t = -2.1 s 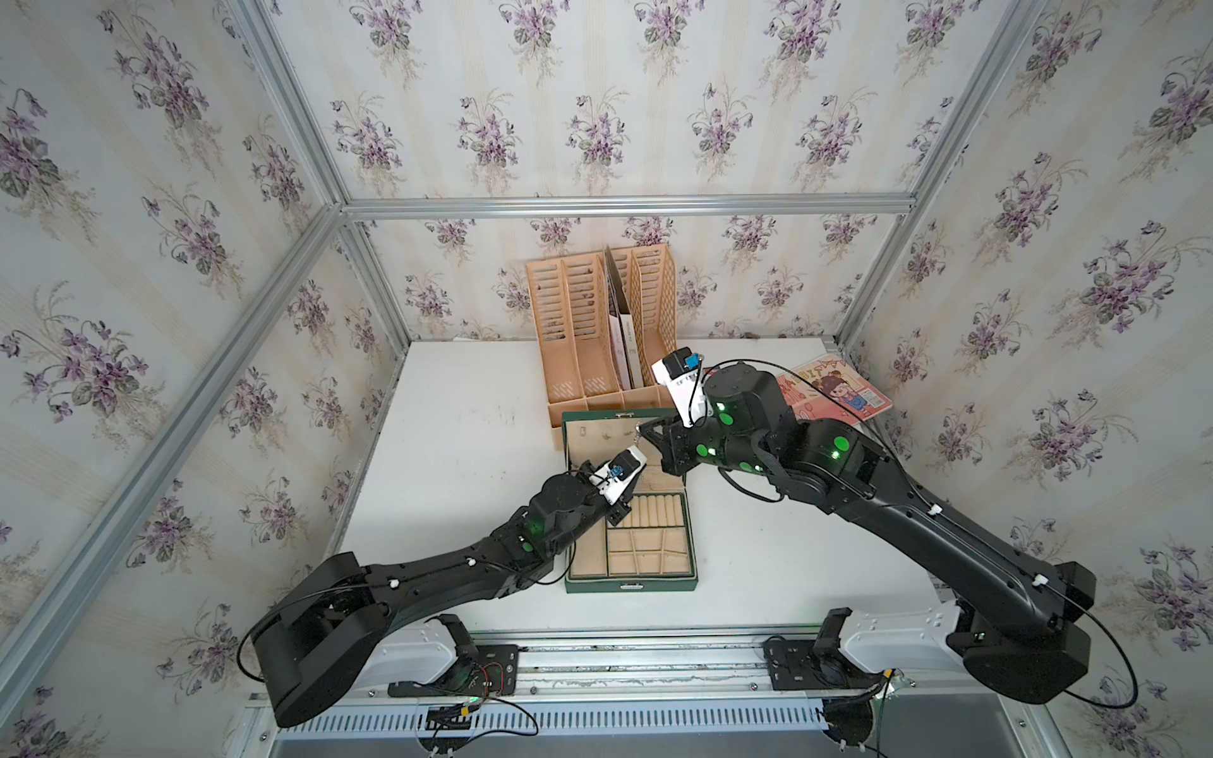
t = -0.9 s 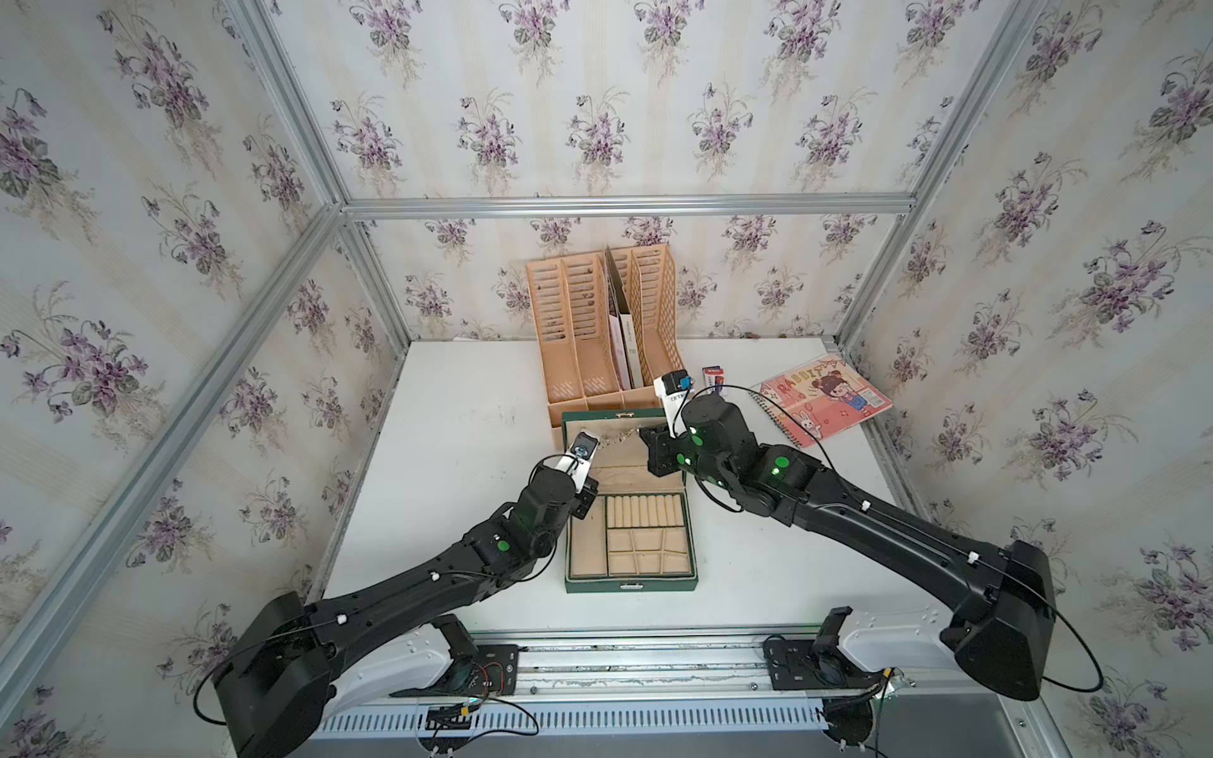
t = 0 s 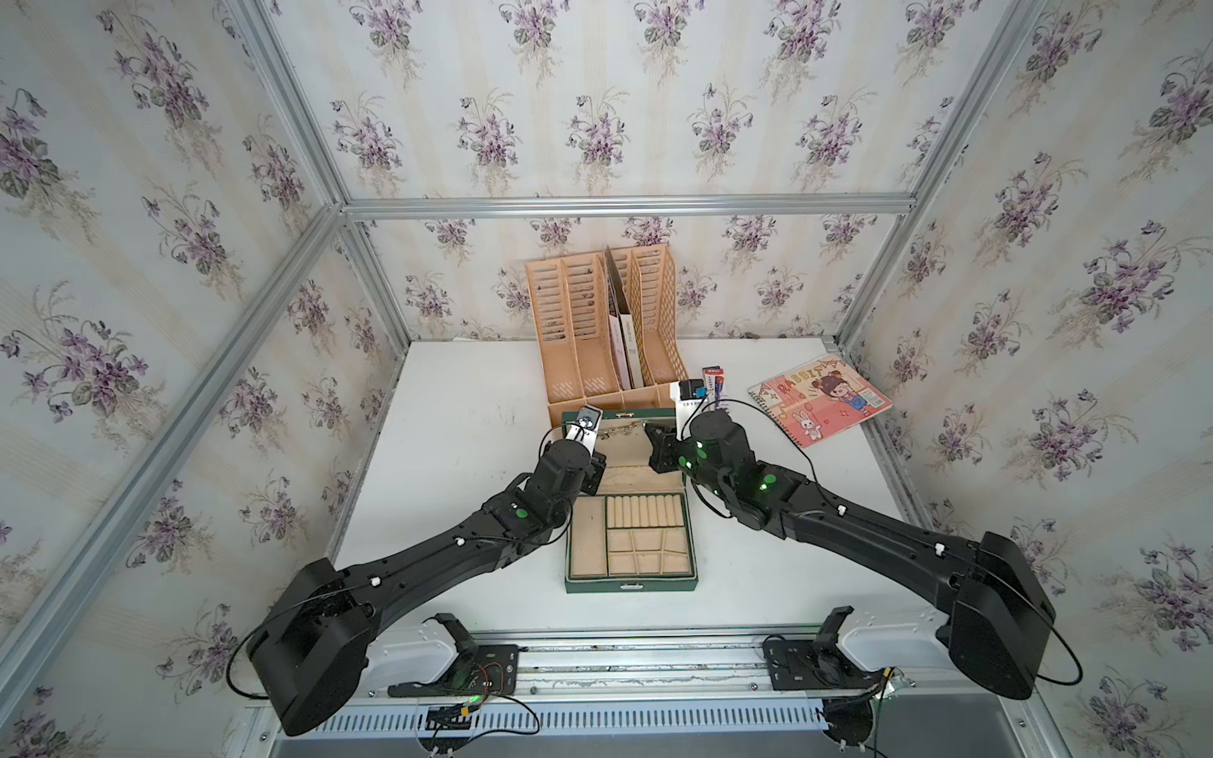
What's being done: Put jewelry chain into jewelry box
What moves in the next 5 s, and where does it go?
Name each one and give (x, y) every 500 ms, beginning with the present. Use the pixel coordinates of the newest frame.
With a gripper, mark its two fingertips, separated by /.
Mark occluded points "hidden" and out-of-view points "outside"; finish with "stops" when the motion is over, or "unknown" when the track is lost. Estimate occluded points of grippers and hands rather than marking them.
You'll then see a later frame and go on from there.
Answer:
robot's left gripper: (588, 438)/(590, 439) (582, 436)/(584, 436) (588, 435)/(590, 435) (588, 432)/(590, 432) (591, 440)/(593, 440) (592, 430)/(594, 430) (596, 432)/(598, 432) (592, 442)/(594, 442) (584, 444)/(599, 444) (567, 450)/(586, 451) (546, 483)/(565, 481)
robot's right gripper: (647, 427)/(648, 427) (647, 434)/(648, 434) (643, 439)/(644, 439) (652, 436)/(653, 436) (651, 441)/(652, 441) (654, 438)/(654, 438) (650, 441)/(651, 441) (650, 450)/(650, 450) (643, 453)/(644, 453) (640, 462)/(640, 462) (629, 479)/(630, 479)

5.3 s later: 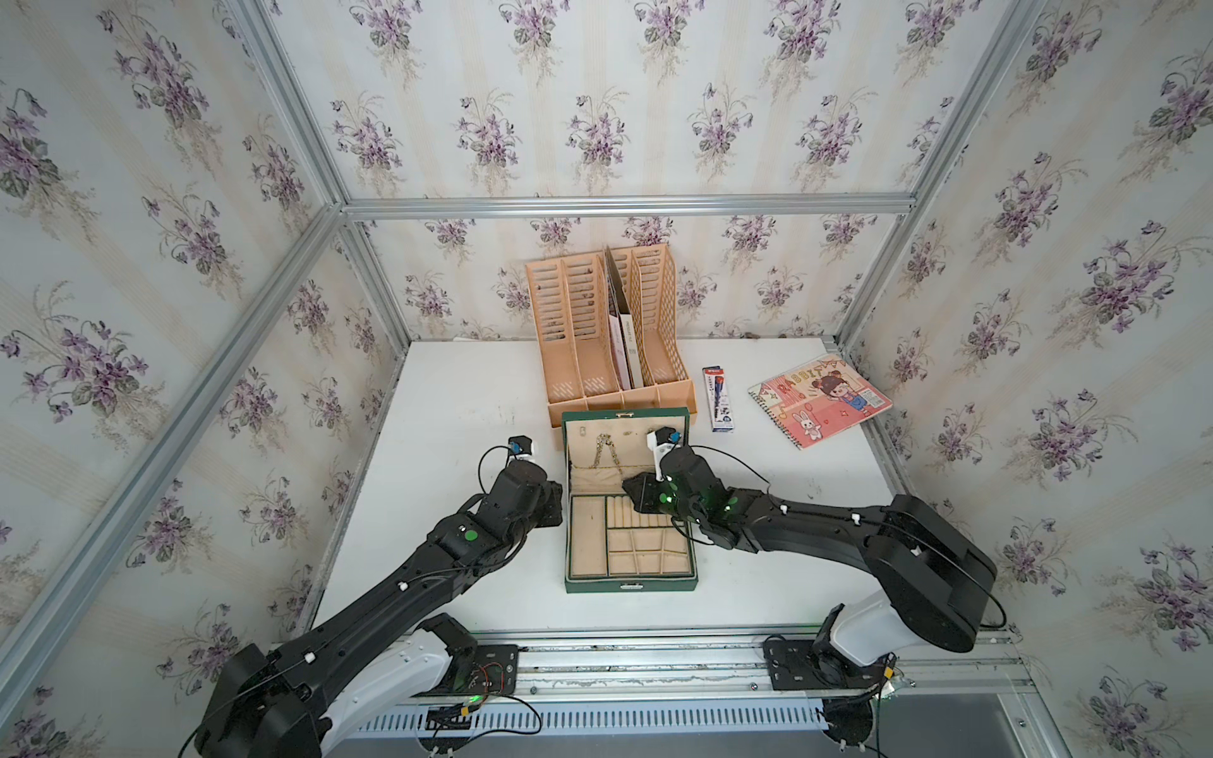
robot's left gripper: (542, 490)/(561, 488) (539, 490)/(557, 488) (543, 513)/(564, 509) (555, 532)/(581, 532) (559, 543)/(574, 543) stops
robot's right gripper: (623, 484)/(628, 485) (622, 483)/(638, 482) (668, 446)/(689, 435) (665, 416)/(692, 393) (634, 415)/(651, 387) (620, 434)/(627, 398) (614, 447)/(616, 413) (611, 444)/(612, 412) (609, 437)/(611, 410) (609, 430)/(611, 409) (609, 426)/(611, 407)

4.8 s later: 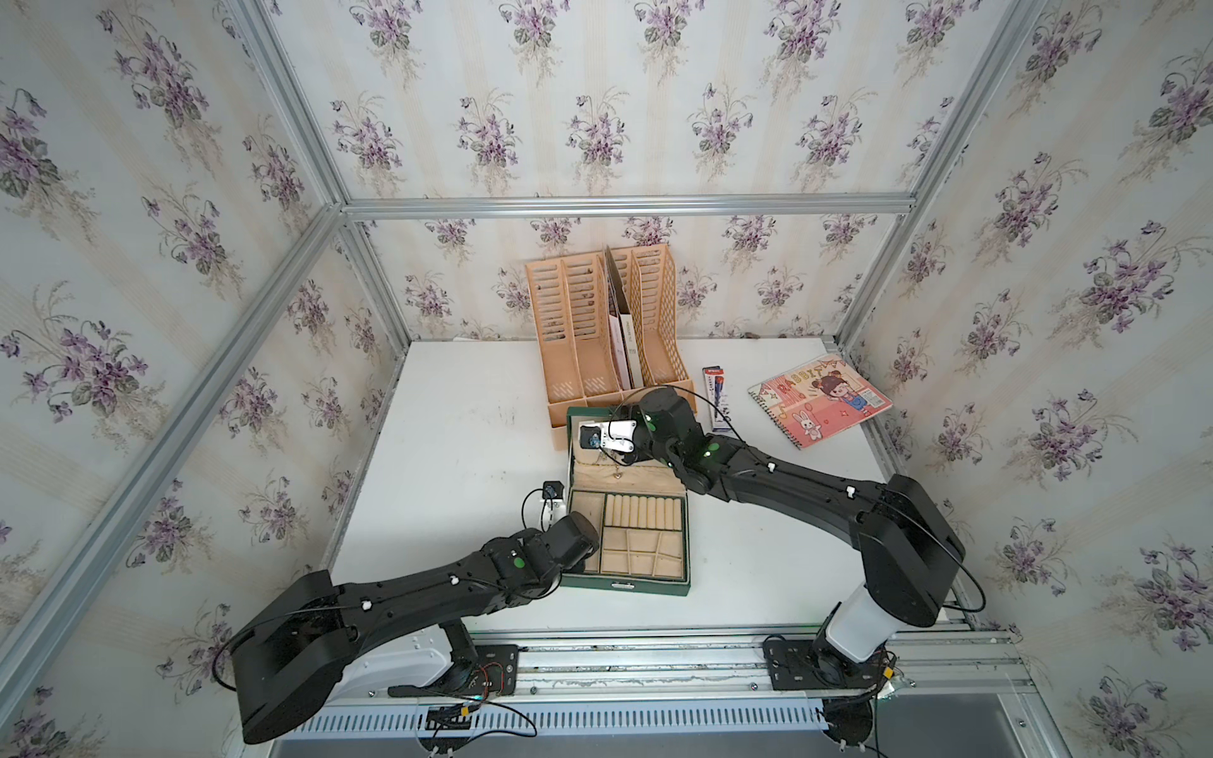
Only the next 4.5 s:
robot's left gripper: (564, 539)/(569, 539) (564, 539)/(570, 539) (565, 539)/(570, 539) (565, 539)/(570, 539) (565, 539)/(570, 539) (559, 536)/(585, 538) (489, 495)/(537, 495) (464, 447)/(508, 448) (438, 450)/(482, 449) (447, 434)/(492, 430)
robot's right gripper: (608, 427)/(610, 408) (608, 425)/(610, 408) (607, 423)/(610, 406) (608, 420)/(611, 404) (612, 416)/(620, 388) (636, 426)/(673, 378) (703, 436)/(750, 427) (737, 437)/(790, 438) (786, 451)/(835, 460) (787, 425)/(834, 436)

